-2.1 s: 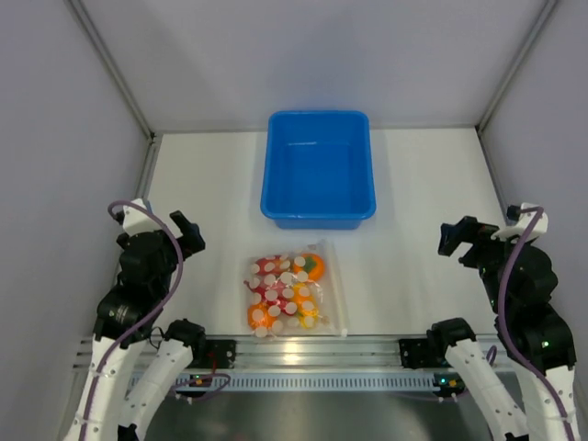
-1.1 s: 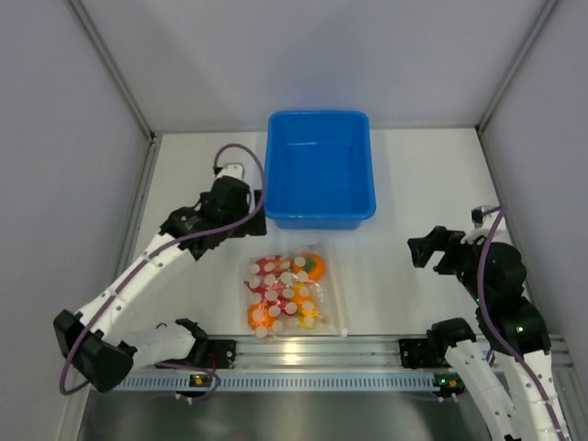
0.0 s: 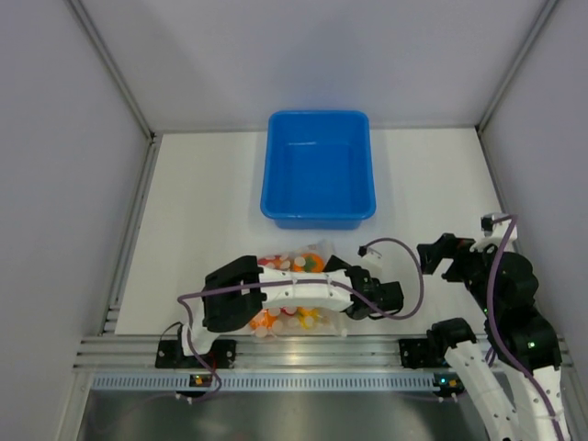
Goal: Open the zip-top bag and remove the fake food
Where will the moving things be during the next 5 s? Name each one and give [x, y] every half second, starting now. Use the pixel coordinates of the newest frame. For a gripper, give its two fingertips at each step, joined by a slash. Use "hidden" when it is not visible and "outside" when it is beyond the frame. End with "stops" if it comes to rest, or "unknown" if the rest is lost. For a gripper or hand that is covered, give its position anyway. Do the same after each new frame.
clear polka-dot zip-top bag: [294, 290] [292, 290] [286, 288] [288, 265] [301, 250] [290, 249] [294, 253] [296, 258] [296, 259] [301, 259] [307, 274]
yellow fake mango: [304, 305] [303, 305] [296, 303] hidden [321, 275] [307, 271] [311, 263] [312, 261] [312, 263] [315, 262] [322, 276]
large round orange fake fruit: [263, 317] [261, 319] [255, 318] [280, 306] [321, 283] [297, 289] [318, 285] [319, 287] [319, 291] [328, 289] [336, 304]
robot's left gripper: [317, 283]/[344, 299] [322, 294]/[330, 299] [319, 293]/[319, 293] [316, 256]/[316, 256] [295, 230]/[295, 230] [295, 226]/[295, 226] [293, 231]/[293, 231] [290, 230]/[290, 230] [290, 230]/[290, 230] [291, 231]/[291, 231] [275, 244]/[289, 226]
robot's right gripper: [420, 244]/[455, 246] [421, 244]/[457, 245] [422, 244]/[457, 245] [402, 248]/[432, 240] [366, 262]/[377, 243] [346, 273]/[354, 245] [323, 267]/[331, 247] [320, 254]/[322, 249] [321, 253]/[323, 249] [320, 254]/[320, 253] [321, 255]/[321, 255]

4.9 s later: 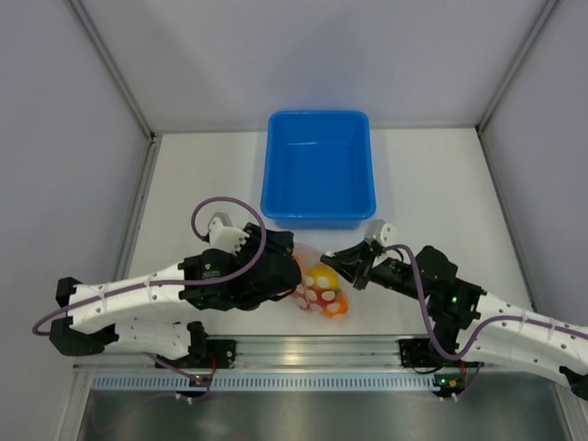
clear polka-dot zip-top bag: [306, 274] [315, 272] [321, 276] [326, 280] [329, 287] [329, 288] [329, 288] [345, 286] [367, 281] [381, 278] [383, 281]
yellow fake mango: [321, 277] [333, 269] [338, 276] [343, 283] [341, 287] [341, 287] [342, 286] [360, 284] [385, 279] [404, 274] [403, 278]
large round orange fake fruit: [334, 305] [346, 295] [355, 298] [363, 300] [362, 305] [362, 306] [362, 305] [383, 305] [408, 299] [427, 294] [424, 302]
robot's left gripper: [281, 242]/[288, 232] [250, 228]/[282, 212] [299, 229]/[328, 258] [339, 255]/[343, 300] [343, 243]/[344, 269] [346, 257]/[346, 270] [348, 264]/[348, 266] [332, 259]/[332, 261] [311, 261]/[312, 262] [308, 260]/[309, 261] [315, 244]/[319, 263]
robot's right gripper: [321, 257]/[321, 256] [333, 247]/[333, 247] [344, 248]/[344, 248] [340, 266]/[340, 266] [339, 269]/[339, 269] [340, 268]/[340, 267] [342, 267]/[342, 266] [353, 260]/[354, 260] [388, 251]/[388, 251] [410, 248]/[410, 248] [399, 256]/[399, 255]

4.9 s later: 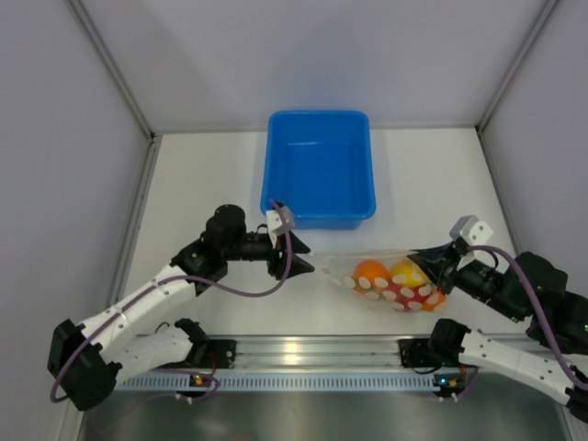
clear polka-dot zip-top bag: [387, 279] [372, 285] [372, 289] [369, 291] [368, 291] [367, 283] [323, 250] [301, 248] [292, 256] [293, 262] [307, 274]
yellow fake mango: [409, 275] [386, 286] [386, 287] [383, 289] [383, 289] [384, 282] [340, 241] [307, 238] [297, 244] [298, 250] [310, 259]
large round orange fake fruit: [432, 298] [402, 314] [404, 313] [402, 314] [401, 314] [404, 307] [318, 259] [302, 266] [297, 275] [298, 279] [311, 287]
robot's left gripper: [310, 251]/[314, 268] [330, 235]/[334, 256] [337, 233]/[343, 254] [340, 230]/[344, 250] [343, 238]/[346, 254] [347, 251]/[347, 251] [322, 228]/[322, 228] [290, 219]/[290, 219] [282, 226]/[282, 226] [278, 239]/[278, 239] [289, 245]/[289, 245]
robot's right gripper: [408, 251]/[408, 251] [391, 259]/[391, 259] [387, 264]/[387, 264] [384, 267]/[384, 266] [384, 266]/[384, 266] [384, 260]/[384, 259] [360, 242]/[371, 236] [324, 247]/[339, 245] [300, 247]/[314, 247] [307, 247]/[309, 247] [356, 258]/[357, 258]

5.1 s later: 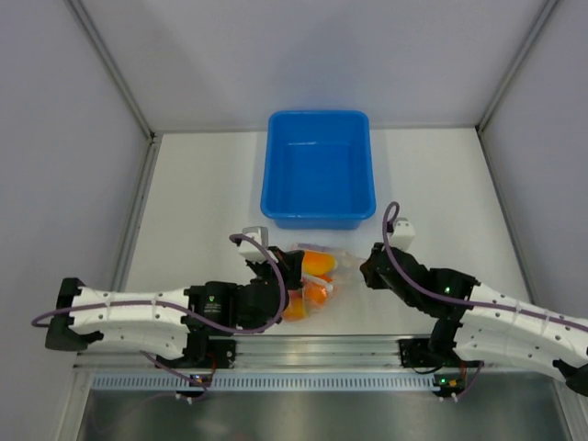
clear polka-dot zip-top bag: [312, 278] [319, 283] [323, 280] [330, 278] [337, 288] [339, 292] [339, 291] [339, 289] [345, 287] [343, 283] [336, 278]
yellow fake mango: [314, 263] [320, 267] [333, 269] [337, 267] [341, 272] [338, 270] hidden [339, 261] [341, 252] [344, 230] [349, 205]
large round orange fake fruit: [316, 290] [321, 297] [327, 296] [331, 292] [348, 299] [349, 304] [350, 302] [348, 302] [355, 300] [353, 296] [347, 294]
robot's left gripper: [299, 249]/[299, 249] [315, 248]/[315, 248] [322, 248]/[322, 248] [329, 250]/[329, 250] [339, 254]/[339, 254] [328, 254]/[328, 254] [325, 253]/[325, 253] [321, 251]/[321, 251] [318, 248]/[318, 248] [313, 249]/[313, 249] [304, 248]/[304, 248]
robot's right gripper: [363, 266]/[364, 266] [349, 256]/[359, 252] [338, 257]/[346, 252] [344, 261]/[353, 252] [333, 269]/[346, 255] [335, 277]/[349, 259] [328, 282]/[345, 259] [331, 275]/[345, 257] [335, 264]/[350, 245] [327, 216]/[348, 206] [345, 163]/[368, 161]

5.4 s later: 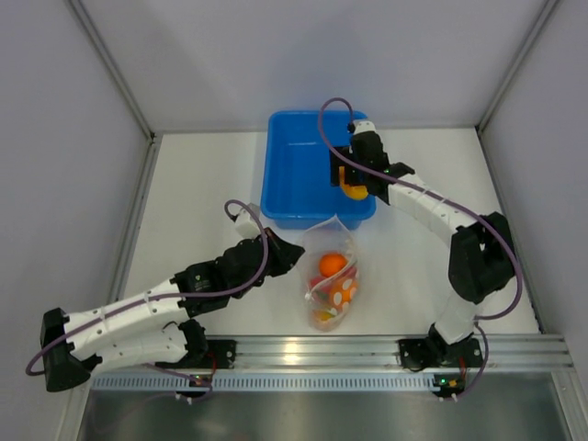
clear polka-dot zip-top bag: [330, 273] [328, 273] [324, 274] [320, 275] [318, 276] [318, 279] [315, 287] [316, 288] [324, 286] [333, 289] [337, 292]
yellow fake mango: [353, 184] [341, 170] [331, 153] [332, 152] [334, 153] [331, 152] stops
large round orange fake fruit: [342, 292] [337, 292] [328, 292] [323, 292] [321, 295] [321, 300] [322, 306] [324, 306] [328, 291] [328, 268] [336, 232]
robot's left gripper: [302, 249]/[302, 249] [305, 246]/[305, 246] [309, 243]/[309, 243] [311, 242]/[311, 242] [312, 243]/[312, 243] [311, 246]/[311, 246] [307, 252]/[307, 252] [307, 254]/[307, 254] [309, 253]/[309, 253] [311, 254]/[311, 254] [313, 256]/[313, 256]
robot's right gripper: [333, 176]/[362, 173] [342, 162]/[367, 158] [333, 223]/[342, 217] [319, 269]/[328, 263] [312, 278]/[328, 271] [308, 294]/[331, 282] [309, 310]/[337, 295] [312, 309]/[337, 297] [312, 289]/[338, 275] [316, 273]/[342, 256] [323, 246]/[347, 229]

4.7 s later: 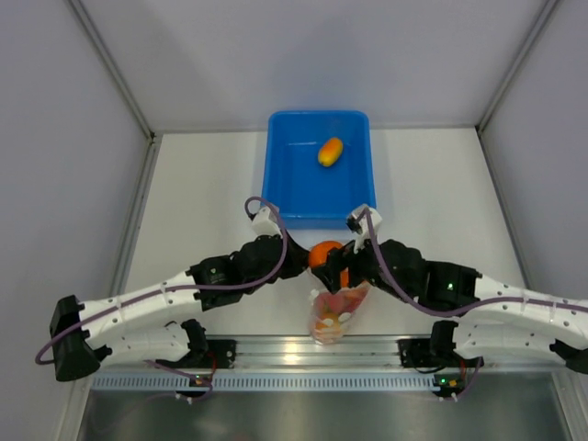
clear polka-dot zip-top bag: [336, 294] [338, 291] [337, 285] [335, 279] [334, 279] [327, 279] [317, 281] [312, 283] [307, 285] stops
large round orange fake fruit: [327, 258] [344, 212] [344, 205] [345, 201] [349, 209] stops
robot's left gripper: [313, 255]/[313, 255] [313, 255]/[313, 255] [305, 252]/[305, 252] [311, 253]/[311, 253] [315, 250]/[315, 250] [313, 244]/[313, 244] [310, 250]/[310, 250] [307, 249]/[307, 249] [300, 253]/[300, 253] [299, 257]/[299, 257] [297, 260]/[297, 260]
robot's right gripper: [315, 267]/[340, 249] [329, 213]/[360, 201] [340, 183]/[368, 179] [332, 186]/[363, 179] [341, 177]/[363, 172] [335, 234]/[344, 228] [316, 261]/[327, 257] [304, 266]/[316, 265] [300, 276]/[319, 273] [304, 279]/[323, 276] [309, 273]/[317, 273]

